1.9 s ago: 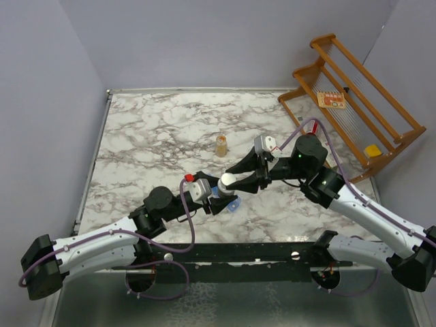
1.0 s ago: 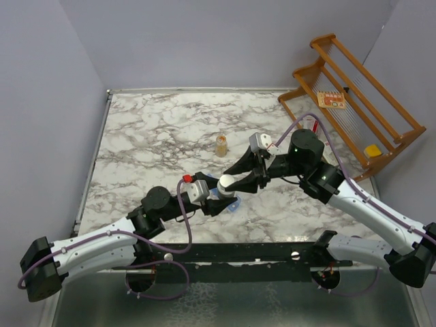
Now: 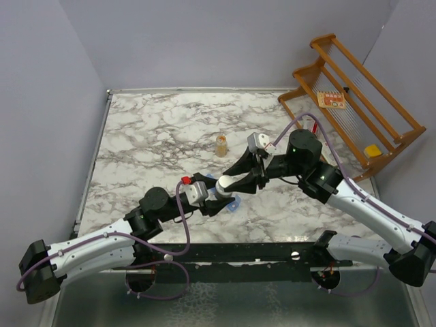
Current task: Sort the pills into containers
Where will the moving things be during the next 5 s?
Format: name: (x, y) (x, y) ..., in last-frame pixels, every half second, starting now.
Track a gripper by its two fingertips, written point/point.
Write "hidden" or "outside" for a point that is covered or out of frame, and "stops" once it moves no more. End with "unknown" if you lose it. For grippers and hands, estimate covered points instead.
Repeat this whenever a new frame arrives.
white-capped pill bottle: (223, 187) (222, 183) (220, 179) (218, 174) (216, 171) (216, 170) (217, 170) (220, 171) (222, 172) (224, 178) (227, 185)
robot's left gripper: (229, 183)/(235, 197) (225, 178)/(232, 192) (223, 175)/(231, 188) (222, 170)/(230, 182) (218, 165)/(227, 176) (219, 164)/(229, 176) (222, 165)/(231, 177) (224, 164)/(233, 177) (225, 164)/(234, 176) (226, 167)/(234, 180) (234, 180)/(239, 196)
robot's right gripper: (225, 186)/(223, 175) (223, 180)/(223, 169) (222, 176)/(223, 166) (218, 173)/(220, 163) (214, 167)/(217, 157) (213, 167)/(218, 153) (212, 171)/(222, 147) (219, 177)/(227, 150) (220, 180)/(228, 153) (241, 183)/(248, 153) (233, 185)/(236, 159)

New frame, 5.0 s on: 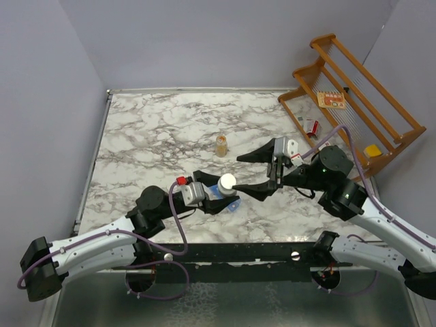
robot's right gripper: (233, 185)/(236, 159) (233, 190)/(234, 163) (230, 193)/(229, 170) (227, 191)/(227, 169) (227, 187)/(227, 173) (227, 183)/(227, 169) (229, 182)/(229, 169) (227, 183)/(227, 170) stops

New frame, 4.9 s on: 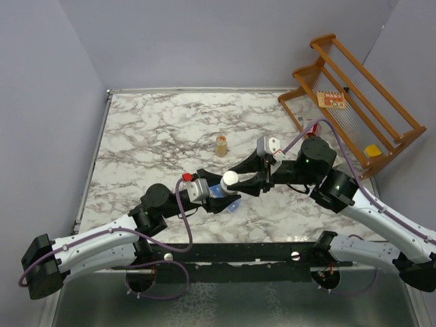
white-capped pill bottle: (230, 183) (229, 184) (229, 185) (227, 190) (226, 192) (226, 194) (226, 195) (225, 193) (224, 187) (221, 183) (218, 179)
robot's left gripper: (235, 179)/(241, 194) (235, 179)/(241, 194) (235, 180)/(240, 195) (233, 184)/(237, 200) (234, 187)/(238, 203) (234, 190)/(238, 205) (234, 191)/(237, 207) (232, 188)/(236, 204) (230, 182)/(235, 197) (227, 178)/(233, 193) (224, 174)/(231, 188)
robot's right gripper: (227, 186)/(228, 173) (227, 187)/(227, 174) (227, 187)/(227, 174) (227, 192)/(226, 179) (226, 196)/(224, 183) (226, 198)/(223, 185) (228, 199)/(225, 186) (226, 197)/(224, 184) (223, 189)/(223, 176) (220, 185)/(221, 172) (217, 180)/(218, 168)

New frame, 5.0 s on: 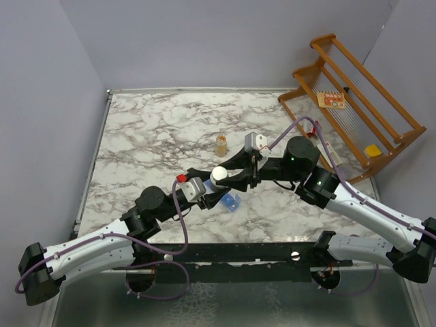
white-capped pill bottle: (218, 178) (217, 174) (217, 172) (219, 174) (219, 173) (223, 182) (230, 191) (233, 194) stops
robot's left gripper: (223, 173)/(231, 187) (221, 169)/(229, 182) (220, 166)/(229, 179) (223, 166)/(232, 180) (223, 165)/(232, 178) (230, 175)/(236, 190) (239, 188)/(242, 204) stops
robot's right gripper: (217, 179)/(218, 167) (215, 173)/(217, 162) (212, 174)/(217, 156) (217, 183)/(225, 154) (225, 188)/(233, 158) (231, 191)/(237, 158) (232, 201)/(231, 170) (231, 203)/(228, 180) (229, 200)/(227, 184) stops

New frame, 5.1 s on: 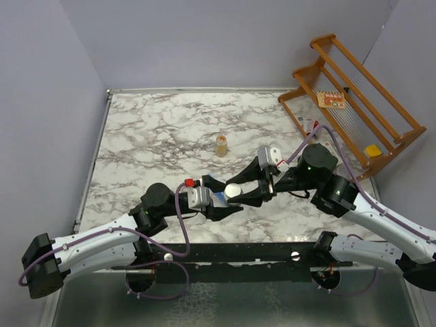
white-capped pill bottle: (233, 194) (232, 193) (232, 191) (229, 185) (225, 178) (223, 170) (223, 165) (223, 161) (227, 161) (230, 163) (235, 182)
robot's left gripper: (241, 189)/(243, 206) (240, 188)/(243, 204) (239, 186)/(243, 202) (238, 182)/(242, 197) (231, 174)/(238, 188) (227, 166)/(236, 178) (221, 156)/(232, 166) (226, 155)/(237, 166) (231, 156)/(241, 168) (233, 158)/(242, 170) (242, 179)/(246, 195)
robot's right gripper: (228, 199)/(226, 185) (227, 198)/(226, 183) (228, 193)/(228, 179) (225, 186)/(226, 172) (220, 176)/(223, 163) (216, 167)/(221, 155) (213, 155)/(220, 146) (210, 158)/(228, 137) (215, 164)/(232, 141) (227, 172)/(241, 144) (246, 196)/(250, 165)

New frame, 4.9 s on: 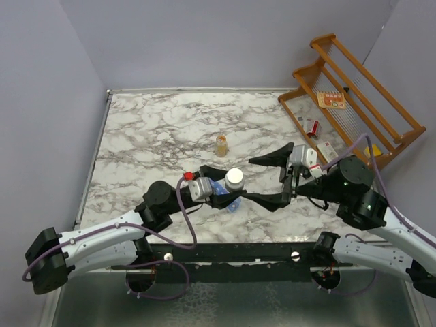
white-capped pill bottle: (234, 180) (236, 191) (238, 202) (238, 202) (238, 202) (238, 202) (238, 200) (237, 196) (235, 189) (229, 179) (226, 174)
robot's left gripper: (241, 174)/(246, 190) (247, 194)/(247, 211) (248, 199)/(247, 216) (249, 199)/(248, 216) (248, 198)/(248, 215) (248, 197)/(248, 214) (247, 195)/(248, 212) (245, 190)/(247, 207) (241, 184)/(245, 200) (236, 174)/(242, 188) (230, 168)/(238, 181)
robot's right gripper: (242, 192)/(248, 160) (244, 203)/(243, 181) (237, 208)/(234, 189) (236, 209)/(234, 190) (236, 207)/(234, 191) (235, 206)/(233, 189) (235, 203)/(233, 187) (233, 197)/(233, 183) (231, 190)/(232, 176) (222, 179)/(225, 166) (219, 170)/(224, 159)

